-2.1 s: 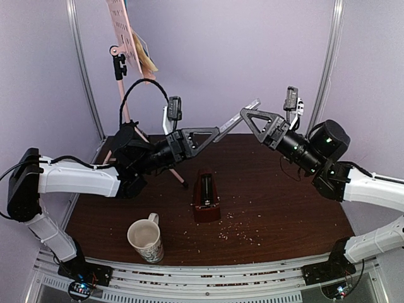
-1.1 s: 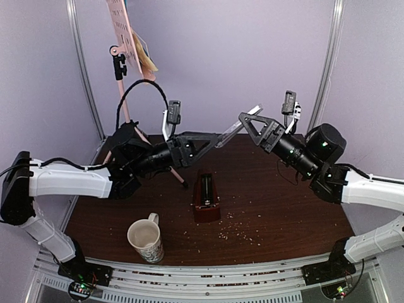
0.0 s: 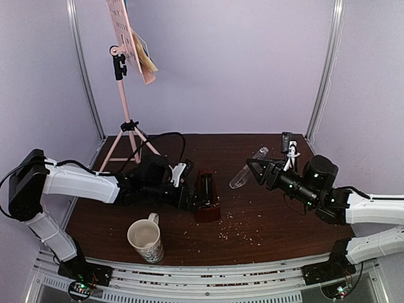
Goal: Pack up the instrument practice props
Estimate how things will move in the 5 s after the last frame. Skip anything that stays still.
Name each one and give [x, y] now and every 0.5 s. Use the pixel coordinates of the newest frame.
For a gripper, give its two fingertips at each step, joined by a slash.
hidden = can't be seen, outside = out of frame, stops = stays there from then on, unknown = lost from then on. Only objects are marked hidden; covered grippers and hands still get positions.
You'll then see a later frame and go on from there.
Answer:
clear plastic metronome cover: [248, 169] [240, 181] [226, 197] [221, 198] [217, 196] stops
left gripper: [207, 203]/[202, 193] [201, 186]/[194, 178] [175, 150]/[171, 147] [168, 145]/[164, 143] [167, 146]/[163, 144] stops
right gripper: [247, 162]/[251, 161] [237, 175]/[242, 173] [221, 194]/[228, 191] [215, 196]/[223, 192] [210, 194]/[218, 189] [210, 195]/[218, 190] [210, 194]/[218, 189] [209, 194]/[217, 189] stops

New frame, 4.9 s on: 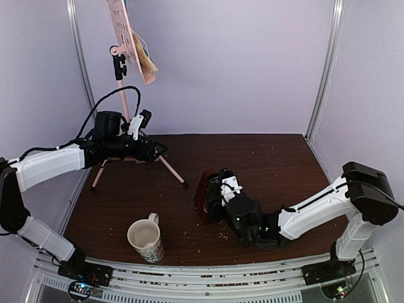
left gripper: [168, 148]/[165, 146] [168, 148]/[165, 146] [168, 148]/[165, 146] [170, 155]/[171, 152] [188, 171]/[193, 167] [205, 180]/[210, 176] [211, 182]/[216, 178] [215, 182]/[219, 179] [215, 181]/[220, 175] [211, 170]/[216, 165] [196, 153]/[200, 149]
right gripper: [207, 192]/[215, 187] [206, 195]/[215, 190] [204, 203]/[215, 196] [217, 205]/[227, 202] [243, 196]/[250, 196] [259, 190]/[263, 191] [263, 190]/[268, 190] [265, 190]/[270, 190] [259, 191]/[264, 191] [233, 207]/[238, 204] [213, 216]/[218, 212]

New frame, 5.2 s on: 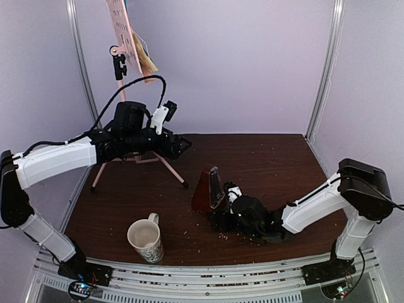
clear plastic metronome cover: [217, 188] [220, 183] [224, 179] [224, 180] [227, 178] [226, 175] [225, 174] [225, 173] [225, 175] [226, 181] [226, 182]
dark red metronome: [209, 194] [211, 191] [214, 188] [215, 189] [216, 189] [216, 187] [216, 186] [215, 185] [216, 186] [216, 190] [216, 190]
left gripper: [188, 146]/[192, 143] [201, 158]/[205, 154] [214, 171]/[219, 166] [220, 178]/[218, 170] [223, 175]/[219, 167] [223, 171]/[218, 163] [223, 169]/[218, 162] [222, 168]/[217, 161] [222, 171]/[217, 163] [218, 178]/[213, 165] [199, 166]/[192, 150]
right gripper: [209, 217]/[213, 212] [224, 211]/[228, 207] [238, 204]/[243, 202] [239, 205]/[244, 203] [230, 214]/[235, 211] [218, 212]/[223, 208] [214, 211]/[220, 208] [218, 209]/[223, 206] [219, 212]/[224, 209] [228, 200]/[236, 196] [230, 164]/[248, 155]

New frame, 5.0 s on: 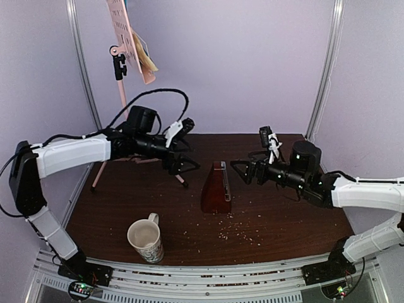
clear plastic metronome cover: [226, 182] [226, 182] [227, 182] [244, 177] [277, 168] [284, 167] stops
dark red metronome: [216, 190] [216, 190] [217, 190] [236, 186] [274, 176] [280, 175] stops
pink music stand: [129, 87] [129, 87] [129, 87] [129, 87] [129, 87] [129, 87] [131, 86] [142, 87] [166, 90] [201, 91] [231, 98]
yellow sheet music: [140, 45] [140, 45] [140, 45] [140, 45] [140, 45] [140, 45] [142, 45] [151, 43] [170, 42] [217, 48] [268, 56]
blue sheet music: [134, 30] [134, 30] [134, 30] [134, 30] [134, 30] [134, 30] [136, 30] hidden [178, 33] [235, 40] [277, 48]
left gripper: [200, 167]/[193, 150] [166, 158]/[165, 149] [139, 152]/[142, 149] [140, 153]/[143, 149] [140, 153]/[143, 149] [152, 151]/[150, 147] [157, 148]/[153, 144] [164, 149]/[161, 145] [179, 159]/[177, 154] [194, 171]/[193, 167] [201, 176]/[198, 173]
right gripper: [230, 163]/[248, 155] [220, 169]/[233, 158] [212, 174]/[221, 163] [231, 169]/[239, 161] [272, 156]/[278, 151] [275, 151]/[282, 148] [283, 149]/[290, 143] [288, 146]/[296, 140] [270, 148]/[279, 143] [235, 145]/[245, 142] [198, 137]/[218, 130]

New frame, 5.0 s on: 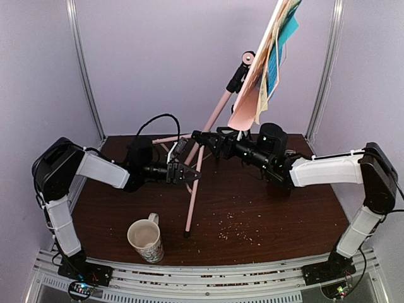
pink music stand: [232, 98] [225, 94] [224, 87] [221, 78] [207, 76] stops
yellow sheet music: [270, 57] [257, 45] [233, 44] [199, 41] [176, 40] stops
blue sheet music: [279, 48] [274, 50] [262, 45] [247, 40] [228, 42] stops
left gripper: [201, 176]/[198, 173] [202, 175]/[199, 173] [192, 158]/[190, 156] [169, 131]/[167, 128] [145, 126]/[142, 124] [140, 132]/[136, 130] [129, 119]/[119, 114] [129, 91]/[125, 88] [130, 73]/[127, 71] [139, 48]/[136, 45] [169, 24]/[167, 21]
right gripper: [197, 136]/[217, 130] [197, 134]/[201, 121] [206, 129]/[210, 119] [213, 126]/[221, 122] [197, 126]/[212, 124] [194, 126]/[219, 124] [222, 143]/[230, 140] [214, 104]/[222, 102] [199, 67]/[204, 65] [216, 45]/[222, 42] [247, 37]/[254, 33]

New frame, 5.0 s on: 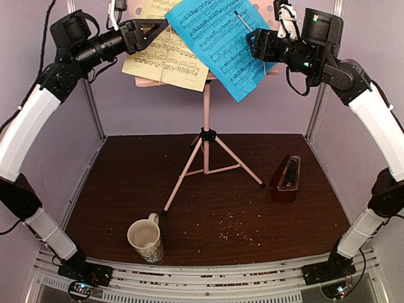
blue sheet music: [226, 42] [226, 42] [226, 42] [225, 42] [218, 41] [202, 39] [193, 48] [185, 83] [170, 128] [174, 160] [201, 170]
left gripper: [169, 23]/[166, 21] [174, 26]/[172, 23] [173, 17]/[171, 14] [175, 18]/[173, 15] [170, 20]/[168, 17] [150, 20]/[148, 17] [135, 35]/[133, 31] [131, 56]/[129, 53] [138, 70]/[136, 66] [177, 106]/[176, 102] [191, 124]/[191, 121]
right gripper: [246, 37]/[253, 33] [255, 39]/[261, 35] [252, 39]/[258, 35] [251, 42]/[258, 38] [254, 43]/[261, 41] [254, 42]/[261, 41] [253, 47]/[259, 45] [247, 59]/[254, 56] [246, 70]/[256, 69] [243, 112]/[255, 107] [235, 134]/[247, 129]

